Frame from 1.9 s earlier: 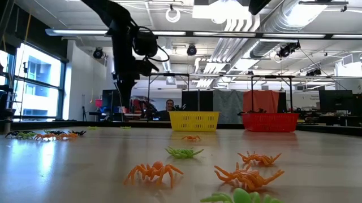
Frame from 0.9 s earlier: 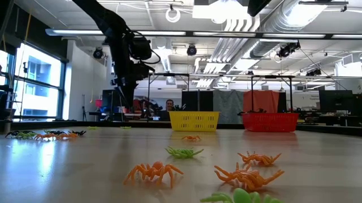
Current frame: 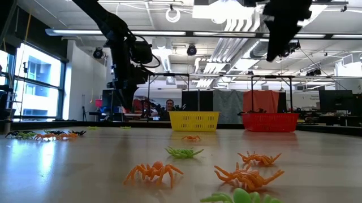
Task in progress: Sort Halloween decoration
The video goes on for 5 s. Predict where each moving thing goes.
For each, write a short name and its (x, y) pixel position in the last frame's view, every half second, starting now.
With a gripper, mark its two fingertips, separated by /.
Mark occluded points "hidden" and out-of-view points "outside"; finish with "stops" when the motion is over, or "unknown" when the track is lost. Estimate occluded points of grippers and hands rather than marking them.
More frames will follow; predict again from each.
green toy spider: (126, 127) (126, 127) (125, 127) (125, 127) (125, 127) hidden (79, 126) stops
robot's left gripper: (127, 109)/(129, 110) (125, 110)/(128, 110) (126, 120)/(129, 120) (124, 126)/(127, 127) (120, 131)/(122, 132) (121, 120)/(121, 120) (125, 85)/(125, 85) (100, 88)/(100, 88) (89, 112)/(90, 113) (94, 119)/(98, 120) (91, 122)/(95, 123)
robot's right gripper: (270, 62)/(271, 61) (274, 75)/(275, 74) (273, 76)/(274, 74) (271, 76)/(272, 75) (272, 76)/(273, 75) (271, 76)/(272, 75) (269, 76)/(270, 75) stops

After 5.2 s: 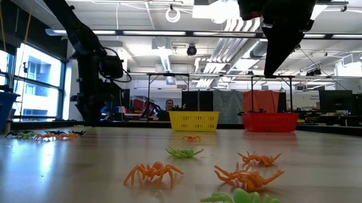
robot's left gripper: (90, 126)/(94, 127) (90, 132)/(93, 133) (90, 127)/(90, 127) (129, 62)/(129, 62) (175, 52)/(175, 52) (180, 106)/(180, 106) (182, 107)/(184, 105) (179, 73)/(182, 70) (92, 79)/(94, 79) (81, 104)/(84, 105) (83, 118)/(88, 119)
robot's right gripper: (267, 76)/(268, 76) (267, 76)/(268, 76) (267, 76)/(268, 75) (266, 76)/(267, 75) (263, 75)/(264, 75) (265, 76)/(266, 76) (265, 76)/(266, 76) (266, 76)/(267, 76) (262, 75)/(263, 75) (260, 76)/(261, 76) (254, 79)/(255, 78)

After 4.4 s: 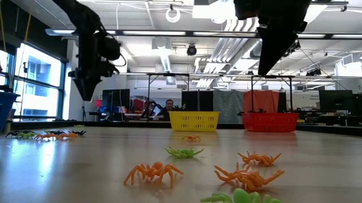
robot's left gripper: (85, 100)/(88, 101) (83, 115)/(87, 115) (86, 119)/(91, 121) (85, 119)/(90, 121) (94, 121)/(100, 121) (100, 121)/(106, 120) (86, 116)/(91, 117) (72, 121)/(76, 123) (70, 124)/(72, 126) (71, 126)/(74, 128) (81, 125)/(83, 127)
robot's right gripper: (260, 76)/(262, 75) (254, 78)/(256, 78) (253, 79)/(254, 78) (253, 79)/(253, 78) (253, 79)/(253, 78) (254, 79)/(253, 78) (253, 79)/(253, 78) (253, 79)/(253, 78) (253, 79)/(253, 78) (252, 79)/(252, 78) (250, 80)/(250, 79)

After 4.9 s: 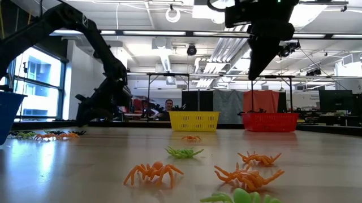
green toy spider: (80, 125) (89, 125) (96, 126) (96, 126) (97, 126) (97, 126) (97, 126) (96, 126) (94, 126) stops
blue plastic basket: (7, 116) (10, 117) (12, 118) (12, 118) (12, 118) (13, 118) (13, 118) (14, 118) (14, 118) stops
robot's left gripper: (77, 125)/(79, 127) (89, 126)/(92, 128) (91, 127)/(91, 127) (99, 112)/(99, 112) (99, 112)/(101, 112) (94, 123)/(99, 124) (93, 128)/(97, 129) (93, 123)/(98, 125) (87, 127)/(93, 128) (91, 130)/(93, 131) (96, 119)/(96, 119)

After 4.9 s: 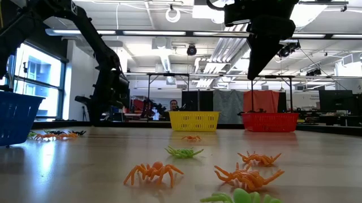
robot's left gripper: (92, 125)/(92, 125) (108, 91)/(108, 91) (156, 61)/(156, 61) (192, 100)/(192, 100) (185, 108)/(186, 108) (182, 81)/(183, 79) (108, 18)/(109, 13) (59, 78)/(60, 79) (47, 114)/(47, 116) (48, 120)/(48, 122) (56, 119)/(58, 122)
robot's right gripper: (250, 80)/(250, 79) (250, 80)/(250, 79) (258, 81)/(258, 80) (266, 79)/(266, 79) (270, 79)/(269, 79) (269, 79)/(269, 79) (251, 74)/(252, 74) (238, 68)/(239, 69) stops

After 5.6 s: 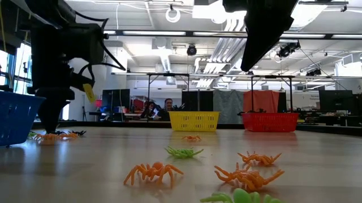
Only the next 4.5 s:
black toy spider: (52, 133) (51, 133) (113, 91) (167, 65) (182, 98) hidden hidden hidden hidden hidden
robot's left gripper: (49, 130)/(51, 134) (47, 136)/(48, 137) (81, 109)/(81, 109) (174, 61)/(174, 61) (189, 101)/(190, 101) (193, 105)/(195, 103) (184, 91)/(187, 88) (129, 17)/(130, 12) outside outside
robot's right gripper: (243, 70)/(244, 71) (243, 70)/(244, 71) (244, 70)/(245, 71) (246, 71)/(247, 72) (254, 75)/(254, 75) (256, 75)/(256, 76) (256, 75)/(256, 76) (226, 87)/(228, 87) (203, 115)/(206, 115) (189, 138)/(195, 136)

